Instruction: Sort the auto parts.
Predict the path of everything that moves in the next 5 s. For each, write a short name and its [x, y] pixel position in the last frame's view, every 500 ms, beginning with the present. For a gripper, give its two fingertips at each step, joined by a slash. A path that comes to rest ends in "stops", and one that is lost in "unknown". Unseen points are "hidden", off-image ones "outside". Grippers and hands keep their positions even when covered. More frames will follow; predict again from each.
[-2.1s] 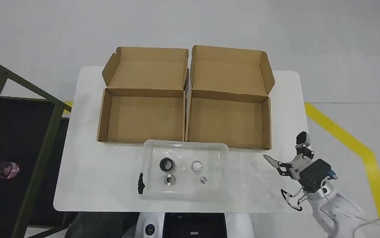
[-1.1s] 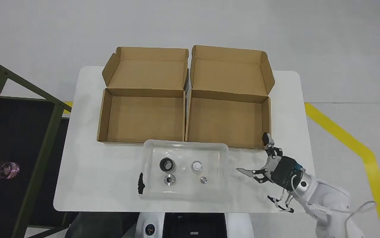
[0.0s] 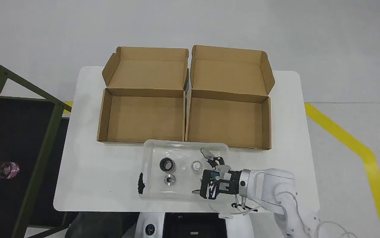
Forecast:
white-capped plastic bottle: [197, 167] [195, 169] [192, 171] [189, 169] [192, 159] [199, 139] [203, 115] [203, 106] stops
robot's right gripper: [193, 195]/[200, 151] [189, 188]/[195, 151] [187, 175]/[189, 164] [181, 178]/[183, 164] [183, 167]/[186, 152] [192, 145]/[197, 130] [195, 119]/[201, 107] [195, 108]/[201, 98] [197, 107]/[203, 99] [192, 113]/[207, 93] [194, 126]/[212, 90]

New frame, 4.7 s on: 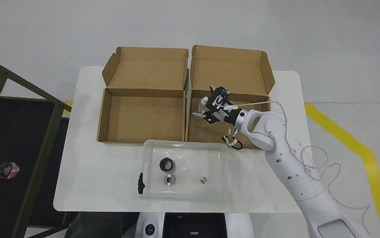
small silver-capped vial: [204, 180] [204, 180] hidden hidden hidden [204, 180] [201, 181] [192, 177] [194, 159] [202, 143] [206, 131]
robot's right gripper: [192, 116]/[209, 89] [194, 138]/[209, 98] [194, 177]/[199, 135] [202, 188]/[203, 150] [204, 194]/[203, 158] [202, 192]/[201, 162] [200, 182]/[200, 177] [187, 183]/[186, 178] [189, 163]/[189, 156] [200, 146]/[202, 139] [206, 132]/[208, 126]

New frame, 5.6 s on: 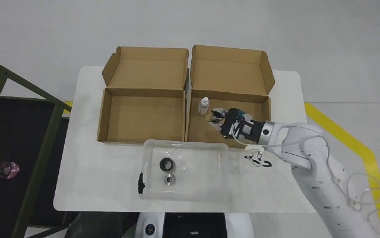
robot's right gripper: [208, 121]/[210, 115] [212, 115]/[214, 110] [216, 115]/[218, 111] [215, 117]/[217, 112] [208, 120]/[214, 105] [196, 136]/[202, 116] [178, 163]/[182, 141] [166, 178]/[167, 155] [164, 175]/[166, 151] stops

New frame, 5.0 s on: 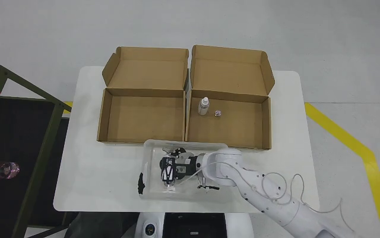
black cylindrical sleeve: [167, 165] [164, 165] [160, 164] [162, 155] [166, 142] [162, 126] [158, 110] [163, 109] [167, 108] stops
robot's right gripper: [164, 178]/[166, 148] [160, 173]/[161, 156] [156, 174]/[157, 156] [155, 168]/[158, 147] [159, 154]/[163, 132] [155, 136]/[161, 116] [152, 119]/[159, 102] [156, 114]/[162, 99] [159, 114]/[164, 99] [157, 119]/[166, 93] [144, 133]/[151, 102]

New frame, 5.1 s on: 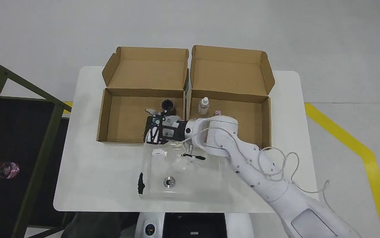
silver metal bushing: [169, 182] [169, 182] [169, 182] [169, 182] [169, 182] [166, 179] [161, 176] [160, 168] [162, 154] [161, 139] [159, 123]
robot's right gripper: [144, 139]/[149, 111] [158, 180]/[159, 152] [165, 193]/[164, 166] [166, 193]/[165, 166] [167, 190]/[166, 167] [164, 185]/[163, 174] [155, 183]/[155, 170] [153, 177]/[154, 162] [156, 162]/[159, 147] [153, 143]/[157, 129] [152, 130]/[154, 118]

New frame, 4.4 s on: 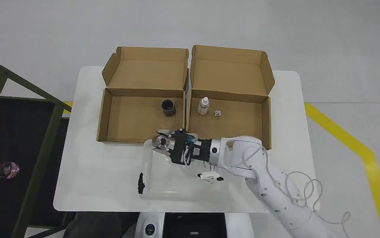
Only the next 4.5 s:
silver metal bushing: [161, 142] [159, 126] [161, 123] [164, 124] [165, 124] hidden [165, 124] stops
robot's right gripper: [154, 149]/[157, 135] [152, 132]/[154, 120] [154, 128]/[156, 117] [159, 128]/[161, 119] [160, 131]/[161, 118] [143, 128]/[145, 111] [160, 128]/[168, 106] [205, 132]/[217, 113] [240, 130]/[256, 114] [250, 140]/[284, 114]

